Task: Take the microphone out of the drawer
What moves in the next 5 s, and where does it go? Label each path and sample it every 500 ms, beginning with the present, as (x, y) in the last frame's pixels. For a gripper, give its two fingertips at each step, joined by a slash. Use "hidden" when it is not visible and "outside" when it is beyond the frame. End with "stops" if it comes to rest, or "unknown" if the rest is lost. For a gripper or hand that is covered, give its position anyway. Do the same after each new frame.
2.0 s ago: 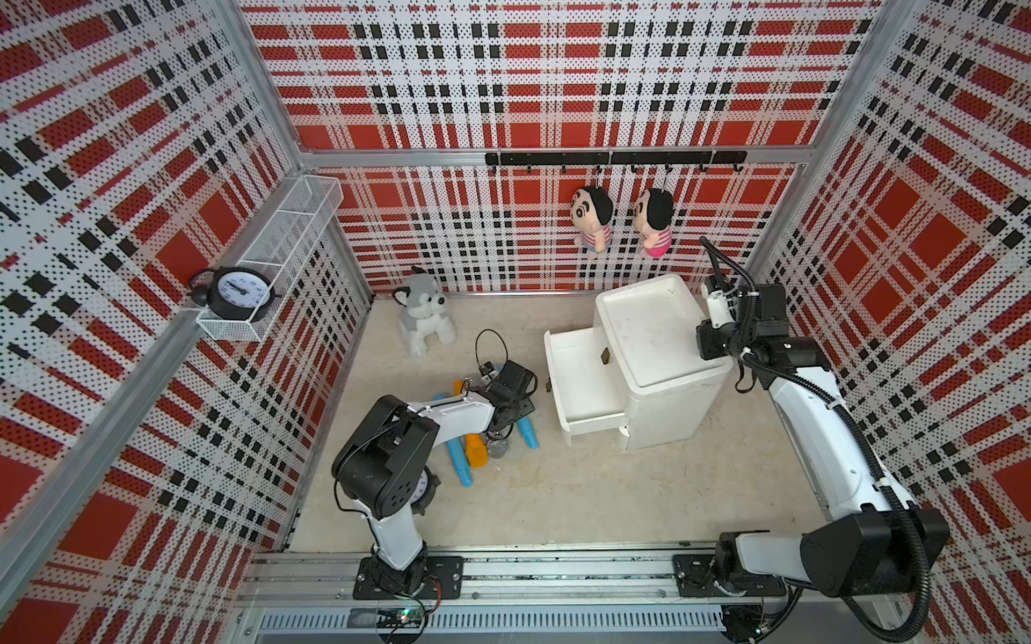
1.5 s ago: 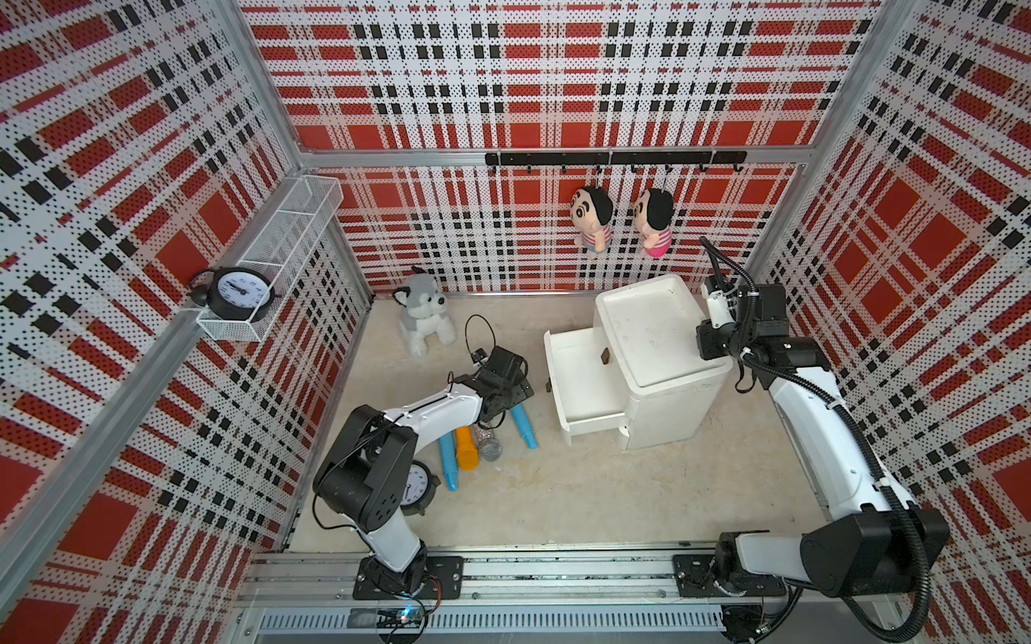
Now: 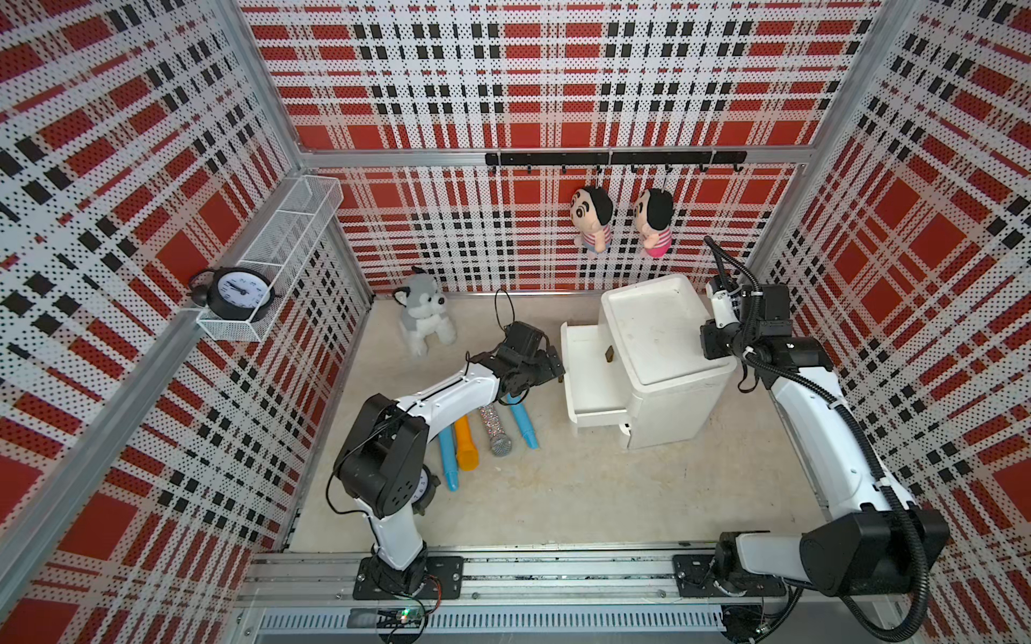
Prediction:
white middle drawer: (601, 377) (600, 373) (598, 369) (603, 367) (616, 367) (618, 367) (621, 367) (648, 372) stops
robot's left gripper: (531, 380)/(564, 365) (531, 381)/(565, 368) (515, 397)/(552, 391) (529, 399)/(566, 401) (552, 388)/(588, 389) (544, 378)/(579, 376) (550, 361)/(586, 359) (584, 357)/(620, 356) (554, 376)/(581, 372) (583, 385)/(597, 380) (596, 388)/(604, 381)

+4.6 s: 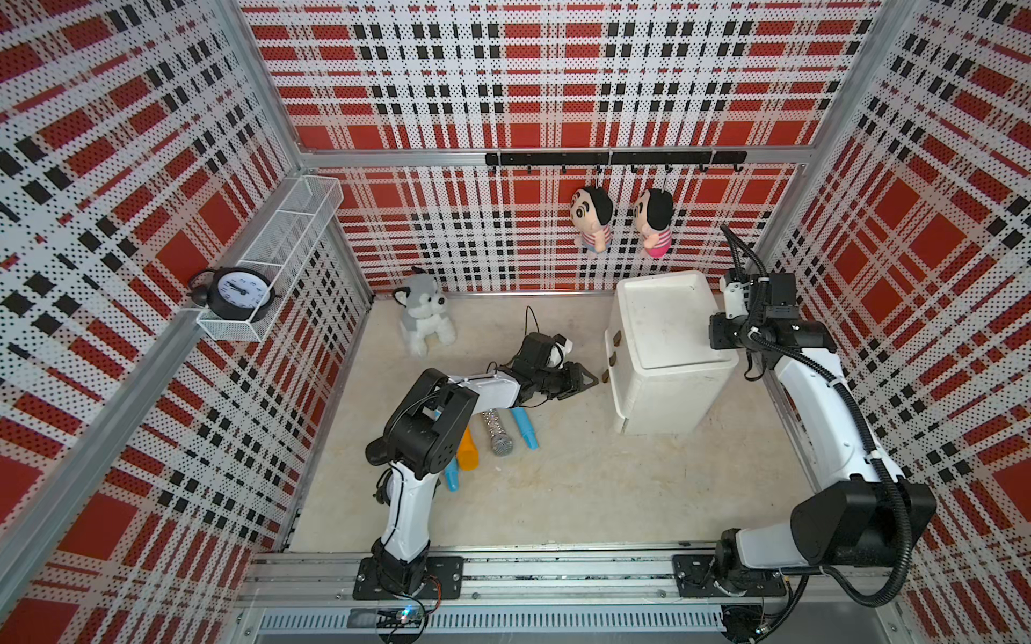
white bottom drawer: (641, 380) (641, 380) (641, 380) (641, 380) (641, 380) (642, 380) (645, 380) (646, 380) (633, 380) (630, 380) (612, 377)
robot's left gripper: (587, 387)/(599, 382) (596, 388)/(604, 380) (598, 388)/(603, 380) (599, 388)/(603, 380) (603, 381)/(606, 374) (605, 382)/(608, 374) (608, 378)/(609, 375) (604, 377)/(605, 376) (590, 376)/(590, 375) (583, 373)/(584, 373) (571, 370)/(571, 370)

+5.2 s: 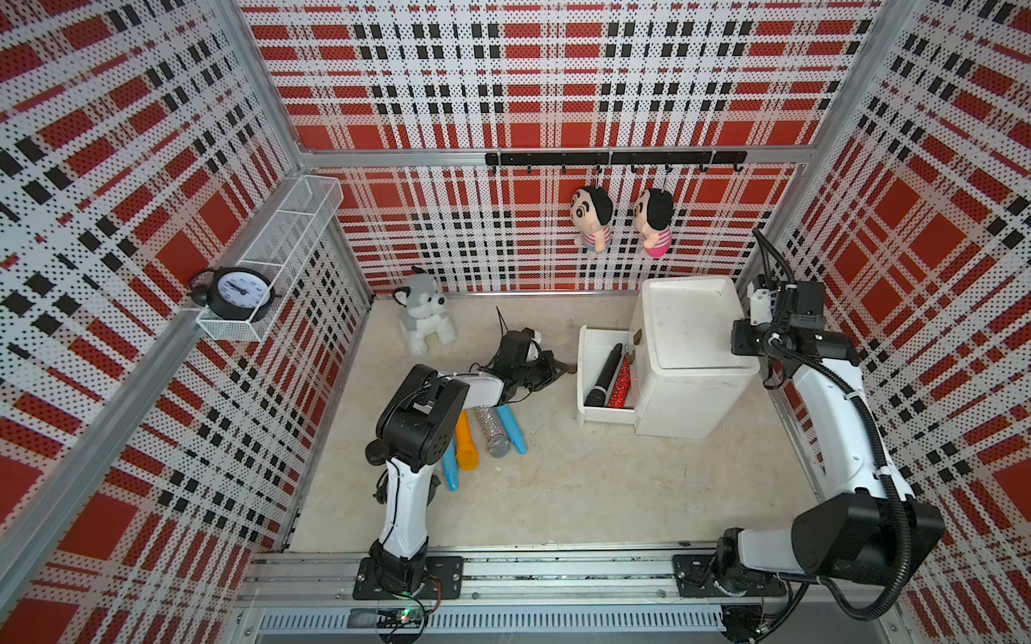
robot's left gripper: (564, 368)/(565, 368) (563, 368)/(564, 367) (546, 356)/(576, 348) (585, 341)/(621, 347) (591, 355)/(625, 368) (596, 367)/(622, 379) (598, 371)/(619, 382) stops

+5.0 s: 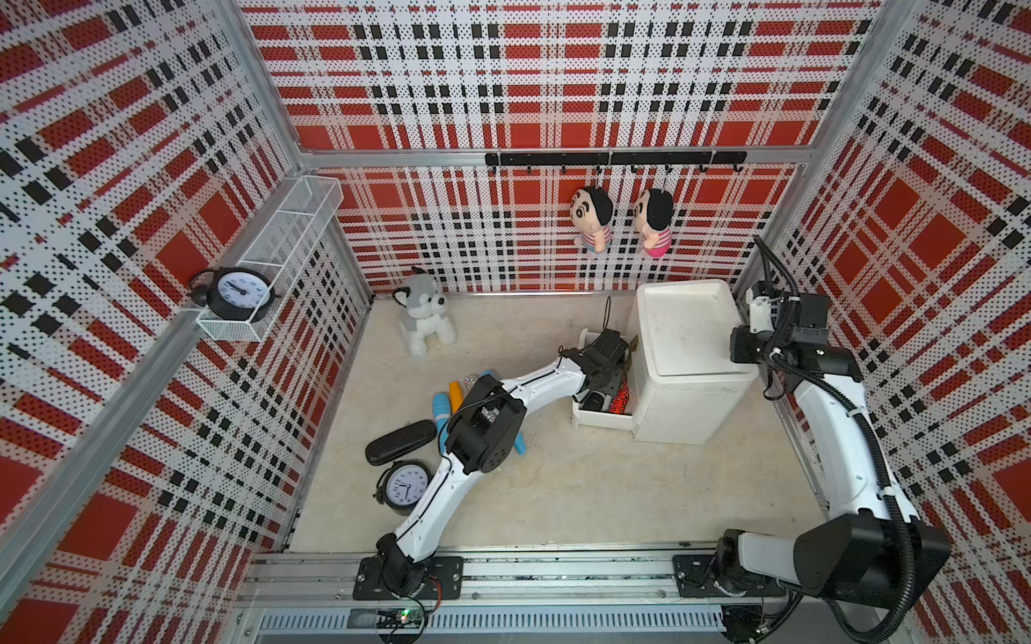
black microphone: (601, 380) (601, 380) (600, 381) (597, 382) (590, 378) (572, 371) (545, 369) (542, 380) (540, 389) (532, 395) (525, 403)
robot's left gripper: (597, 376)/(615, 382) (598, 378)/(610, 382) (601, 376)/(613, 378) (594, 378)/(605, 377) (595, 375)/(604, 371) (577, 364)/(586, 360) (546, 364)/(556, 360) (537, 375)/(549, 371) (535, 386)/(548, 383) (527, 391)/(540, 388) (520, 400)/(532, 398)

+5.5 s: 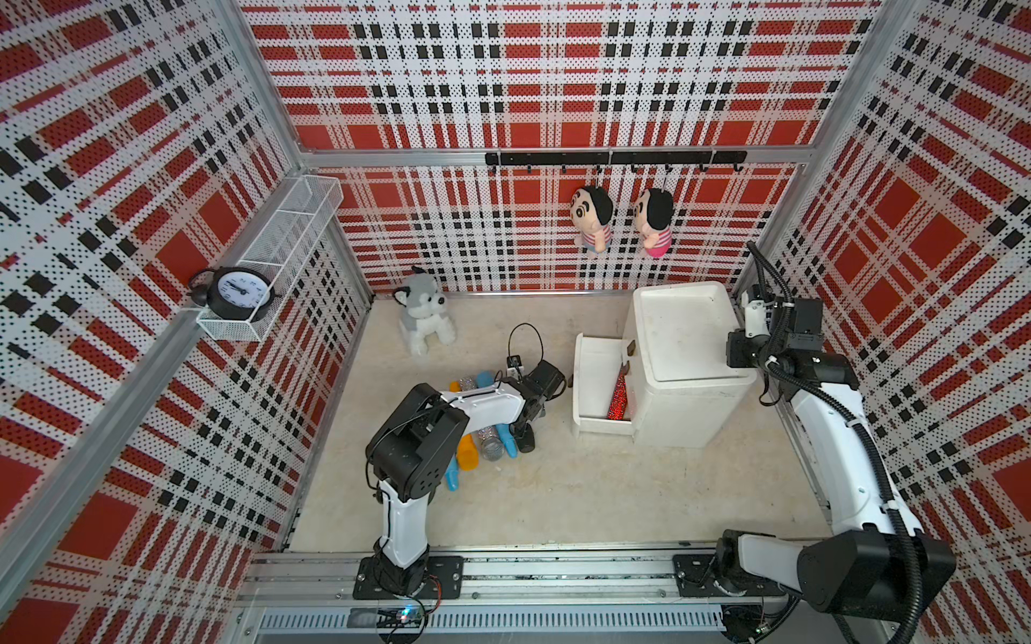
robot's left gripper: (510, 407)/(523, 405) (504, 410)/(517, 407) (499, 410)/(519, 406) (497, 401)/(527, 395) (524, 374)/(562, 373) (571, 372)/(607, 382) (591, 381)/(626, 396) (593, 393)/(621, 408) (599, 394)/(625, 408) (595, 390)/(619, 402) (596, 391)/(618, 403)

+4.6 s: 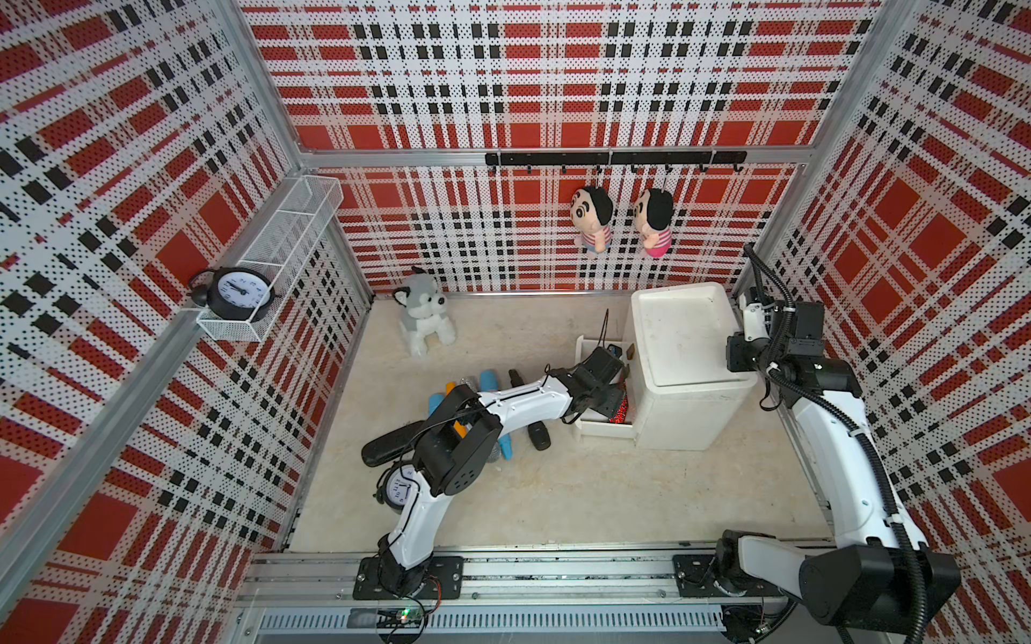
red glitter microphone: (620, 396) (620, 396) (620, 396) (620, 396) (620, 396) (620, 396) (617, 396) (598, 401) stops
robot's left gripper: (594, 389)/(617, 400) (598, 393)/(619, 404) (598, 394)/(619, 405) (588, 382)/(609, 390) (610, 403)/(617, 407) (622, 413)/(622, 413) (617, 409)/(618, 409) (600, 395)/(603, 396) stops

